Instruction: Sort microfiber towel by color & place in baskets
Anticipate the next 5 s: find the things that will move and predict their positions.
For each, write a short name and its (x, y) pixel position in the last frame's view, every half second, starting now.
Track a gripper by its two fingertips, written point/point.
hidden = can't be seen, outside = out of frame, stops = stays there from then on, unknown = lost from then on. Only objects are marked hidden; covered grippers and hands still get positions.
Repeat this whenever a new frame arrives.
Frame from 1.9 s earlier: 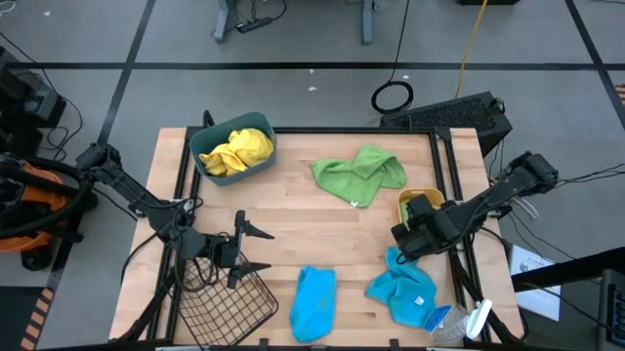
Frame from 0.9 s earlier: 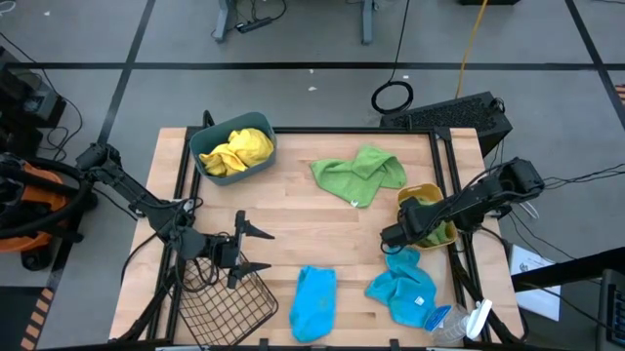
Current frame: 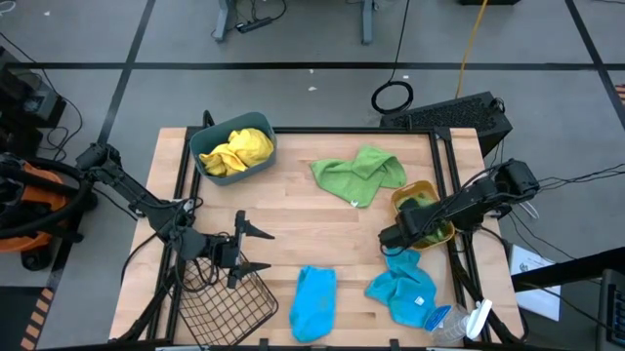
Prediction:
green microfiber towel: (424, 217) (418, 219) (409, 218) stops
green microfiber towel: (359, 175) (359, 175) (359, 175) (359, 175) (359, 175) (355, 175) (343, 186) (322, 211) (314, 220) (309, 224) (305, 228)
yellow plastic basket: (423, 214) (420, 215) (410, 214) stops
robot's left gripper: (275, 239)/(271, 265) (275, 239)/(271, 265) (274, 239)/(270, 265) (275, 239)/(270, 265) (275, 239)/(270, 265) (274, 239)/(270, 265) (275, 239)/(271, 264) (279, 225)/(278, 253) (284, 237)/(280, 266) (295, 229)/(296, 257) (298, 215)/(301, 242)
robot's right gripper: (430, 223)/(430, 223) (414, 226)/(414, 226) (405, 217)/(405, 217) (365, 190)/(368, 187) (359, 174)/(372, 164) (356, 182)/(366, 173) (354, 179)/(355, 178) (329, 201)/(329, 201) (310, 238)/(310, 237) (304, 238)/(304, 237) (304, 239)/(304, 239)

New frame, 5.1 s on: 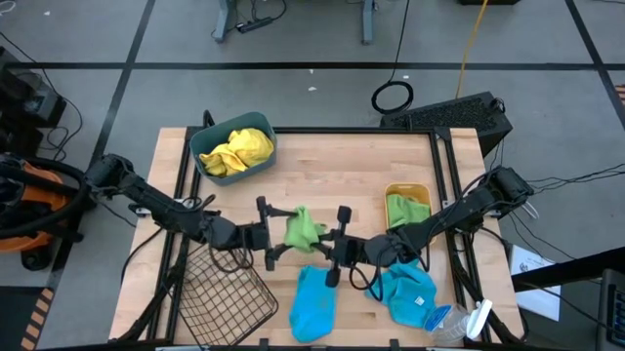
robot's left gripper: (298, 214)/(302, 240) (301, 226)/(301, 232) (292, 222)/(292, 223) (286, 229)/(286, 230) (289, 221)/(289, 222) (297, 227)/(297, 228) (296, 242)/(295, 244) (296, 241)/(296, 243) stops
robot's right gripper: (304, 240)/(304, 239) (304, 244)/(305, 241) (309, 250)/(314, 230) (311, 242)/(318, 221) (305, 244)/(305, 243) (300, 247)/(300, 245) (297, 243)/(299, 234) (297, 256)/(304, 231) (297, 256)/(305, 229) (299, 263)/(306, 236) (302, 264)/(309, 238)

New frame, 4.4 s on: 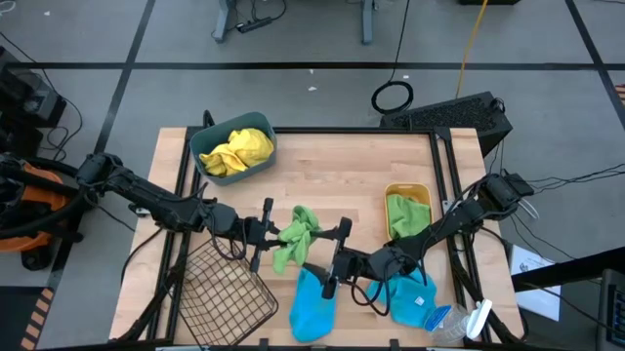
green microfiber towel: (297, 238) (298, 240) (299, 240) (300, 239) (300, 238) (301, 239) (302, 241) (303, 242) (303, 246) (301, 252) (297, 260)
robot's left gripper: (296, 241)/(295, 243) (296, 238)/(296, 239) (296, 237)/(296, 238) (296, 237)/(296, 238) (296, 237)/(296, 238) (297, 237)/(296, 239) (296, 238)/(296, 239) (296, 238)/(296, 239) (295, 243)/(295, 245) (293, 248)/(293, 249) (289, 256)/(288, 258)
robot's right gripper: (298, 261)/(305, 234) (301, 263)/(308, 236) (304, 260)/(311, 236) (305, 264)/(312, 240) (304, 261)/(312, 237) (306, 256)/(315, 232) (309, 257)/(319, 235) (309, 259)/(318, 237) (325, 257)/(330, 241) (323, 263)/(325, 249) (326, 286)/(322, 277)

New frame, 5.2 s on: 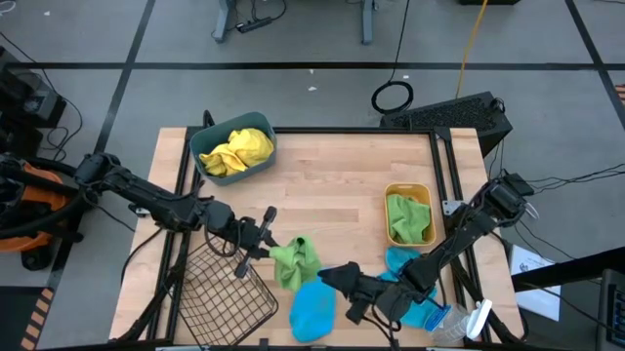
robot's left gripper: (289, 257)/(288, 258) (288, 259)/(287, 261) (293, 252)/(293, 253) (295, 248)/(295, 249) (296, 246)/(295, 247) (296, 246)/(295, 248) (296, 246)/(295, 248) (295, 247)/(295, 248) (293, 255)/(292, 256) stops
robot's right gripper: (322, 280)/(319, 274) (321, 276)/(315, 275) (312, 276)/(307, 278) (309, 278)/(308, 276) (308, 277)/(308, 276) (307, 269)/(307, 268) (308, 267)/(312, 255) (306, 270)/(316, 247) (306, 265)/(316, 242) (303, 273)/(311, 248) (302, 266)/(302, 264)

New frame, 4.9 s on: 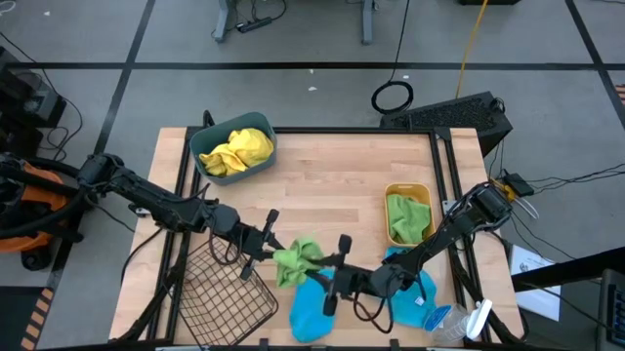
green microfiber towel: (298, 260) (309, 255) (353, 237) (384, 218) (397, 214) (405, 214) stops
robot's left gripper: (292, 258)/(291, 259) (295, 248)/(290, 262) (294, 238)/(289, 257) stops
robot's right gripper: (301, 268)/(303, 260) (311, 260)/(311, 260) (357, 247)/(357, 247) (374, 225)/(374, 225) (410, 207)/(410, 207) (410, 210)/(410, 210) (398, 213)/(400, 211) (401, 210)/(409, 202) (408, 217)/(409, 216) (408, 217)/(408, 217) (403, 214)/(403, 213)

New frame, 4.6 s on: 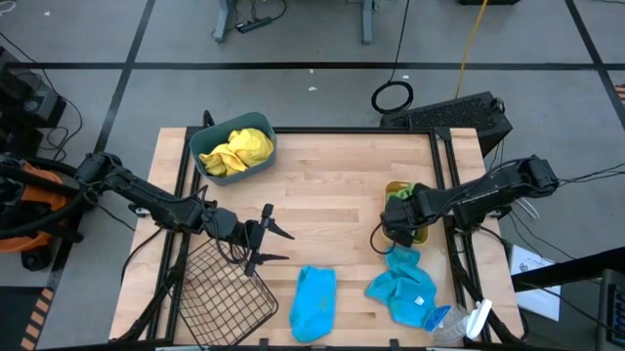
blue microfiber towel: (313, 303) (313, 303) (313, 303) (314, 302) (314, 299) (313, 294) (309, 287) (305, 265) (304, 251) stops
robot's left gripper: (294, 240)/(288, 258) (293, 240)/(287, 259) (293, 244)/(287, 262) (293, 250)/(288, 268) (295, 251)/(290, 270) (295, 252)/(290, 270) (296, 252)/(291, 270) (297, 255)/(291, 275) (297, 258)/(292, 279) (291, 221)/(296, 240) (270, 259)/(269, 281)
robot's right gripper: (407, 216)/(408, 216) (393, 222)/(393, 222) (338, 291)/(338, 291) (319, 307)/(319, 299) (316, 314)/(317, 289) (317, 299)/(319, 283) (316, 289)/(316, 288) (310, 261)/(310, 261) (309, 247)/(309, 246) (309, 254)/(310, 253) (310, 257)/(310, 256)

